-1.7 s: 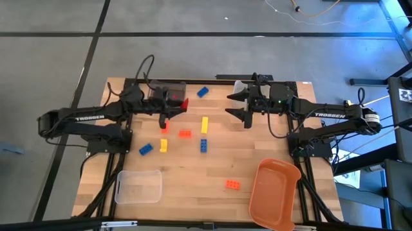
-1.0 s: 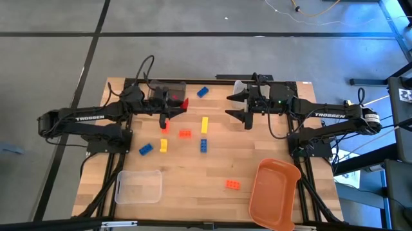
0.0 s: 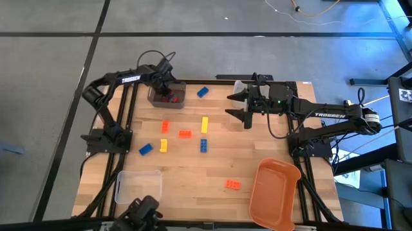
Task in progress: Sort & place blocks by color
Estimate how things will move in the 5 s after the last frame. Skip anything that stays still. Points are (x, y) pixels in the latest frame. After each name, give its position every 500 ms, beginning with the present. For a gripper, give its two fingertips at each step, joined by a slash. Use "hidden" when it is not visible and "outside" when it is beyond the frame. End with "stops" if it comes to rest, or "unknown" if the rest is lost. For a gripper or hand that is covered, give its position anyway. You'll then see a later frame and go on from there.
small yellow block: hidden hidden hidden hidden hidden hidden hidden hidden (226, 131) (223, 118) (222, 119)
robot's left gripper: (166, 95)/(169, 98) (165, 88)/(172, 95) (188, 82)/(192, 90) (184, 93)/(185, 105) (184, 92)/(185, 104) (183, 91)/(185, 103) (183, 90)/(185, 102) (183, 90)/(185, 102) (183, 91)/(185, 103) (186, 101)/(185, 114) (186, 101)/(185, 114)
robot's right gripper: (225, 110)/(227, 98) (225, 110)/(227, 97) (225, 110)/(227, 97) (225, 110)/(227, 97) (234, 119)/(243, 116) (245, 115)/(258, 115) (244, 117)/(256, 118) (246, 122)/(251, 121) (226, 136)/(228, 133) (224, 124)/(224, 119) (224, 125)/(224, 120)

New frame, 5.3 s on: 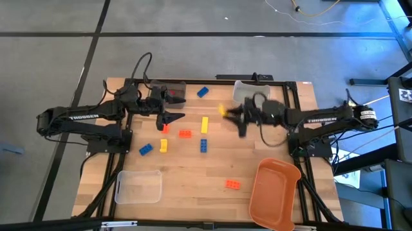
small yellow block: (222, 110) (249, 87) (250, 99) stops
robot's left gripper: (186, 101)/(185, 114) (186, 100)/(185, 112) (186, 100)/(185, 112) (185, 99)/(186, 111) (185, 99)/(185, 111) (185, 99)/(186, 111) (177, 106)/(183, 112) (158, 136)/(170, 139) (158, 139)/(170, 143) (159, 141)/(171, 144) (162, 142)/(167, 144)
robot's right gripper: (223, 114)/(225, 110) (252, 95)/(255, 93) (248, 101)/(254, 99) (246, 96)/(255, 92) (237, 111)/(238, 102) (238, 118)/(237, 107) stops

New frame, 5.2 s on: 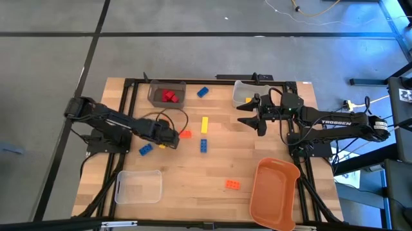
yellow arch block: (163, 142) (173, 125) (182, 108) (199, 105) (220, 112) (220, 112) (220, 112) (220, 108) stops
robot's left gripper: (164, 139)/(168, 140) (182, 105)/(183, 109) (187, 96)/(187, 99) (211, 107)/(211, 111) (224, 110)/(224, 114) (224, 108)/(224, 112) (224, 107)/(224, 112) (224, 102)/(224, 107) (224, 104)/(223, 108) stops
robot's right gripper: (238, 119)/(237, 108) (238, 117)/(237, 107) (239, 115)/(237, 105) (223, 120)/(223, 112) (213, 120)/(213, 112) (214, 118)/(213, 111) (214, 119)/(213, 113) (214, 120)/(213, 113) (214, 117)/(214, 111) stops

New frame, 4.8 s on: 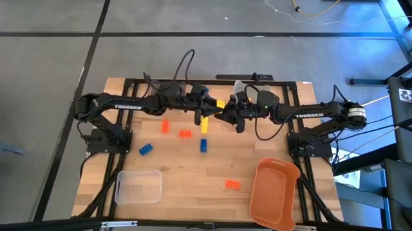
yellow arch block: (220, 108) (226, 102) (239, 95) (242, 92) (246, 84) (253, 89) hidden (256, 94) hidden hidden hidden
robot's left gripper: (223, 104)/(223, 109) (210, 101)/(210, 106) (197, 99)/(197, 105) (181, 95)/(180, 101) (181, 94)/(181, 100) (181, 94)/(181, 100) (182, 94)/(181, 100) (182, 94)/(181, 101) (182, 94)/(181, 101) (184, 94)/(184, 99) (199, 111)/(205, 114)
robot's right gripper: (215, 116)/(214, 112) (221, 110)/(220, 106) (235, 102)/(235, 98) (238, 99)/(238, 95) (243, 91)/(247, 88) (254, 99)/(258, 97) (252, 102)/(259, 98) (243, 94)/(248, 90) (239, 110)/(238, 103) (238, 109)/(238, 103) (238, 106)/(238, 100)

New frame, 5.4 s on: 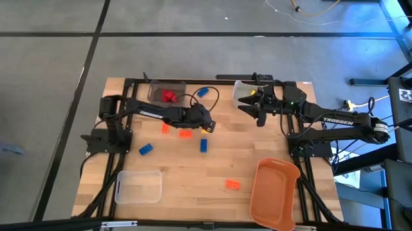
long yellow block: (205, 125) (205, 125) (204, 125) (204, 116) (204, 103) (199, 95) (195, 108) (192, 128) (193, 135) stops
robot's left gripper: (202, 119)/(209, 122) (203, 122)/(210, 124) (199, 122)/(205, 125) (201, 124)/(204, 126) (201, 97)/(204, 100) (201, 94)/(202, 98) (197, 99)/(197, 102) (196, 126)/(195, 126) (198, 136)/(197, 136) stops
robot's right gripper: (238, 106)/(238, 100) (238, 106)/(238, 100) (238, 106)/(238, 100) (238, 106)/(238, 100) (238, 107)/(238, 101) (238, 107)/(238, 101) (238, 107)/(238, 101) (220, 124)/(219, 114) (204, 132)/(202, 122) (206, 136)/(203, 127) (203, 142)/(199, 132)

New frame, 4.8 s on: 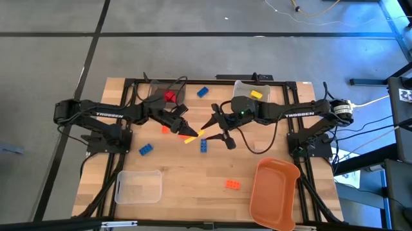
long yellow block: (194, 137) (195, 137) (196, 136) (216, 128) (245, 111) (248, 99) (254, 92) hidden hidden hidden (243, 95)
robot's left gripper: (198, 135)/(198, 135) (199, 135)/(198, 135) (199, 135)/(198, 135) (197, 117)/(195, 117) (175, 86)/(175, 90) (164, 79)/(168, 85) (171, 83)/(174, 90) stops
robot's right gripper: (205, 140)/(202, 130) (202, 140)/(199, 133) (201, 138)/(200, 135) (221, 128)/(221, 126) (251, 114)/(251, 111) (253, 102)/(253, 100) (258, 95)/(259, 94) (251, 97)/(252, 96) (249, 101)/(250, 99) (247, 102)/(249, 99) (244, 102)/(250, 95)

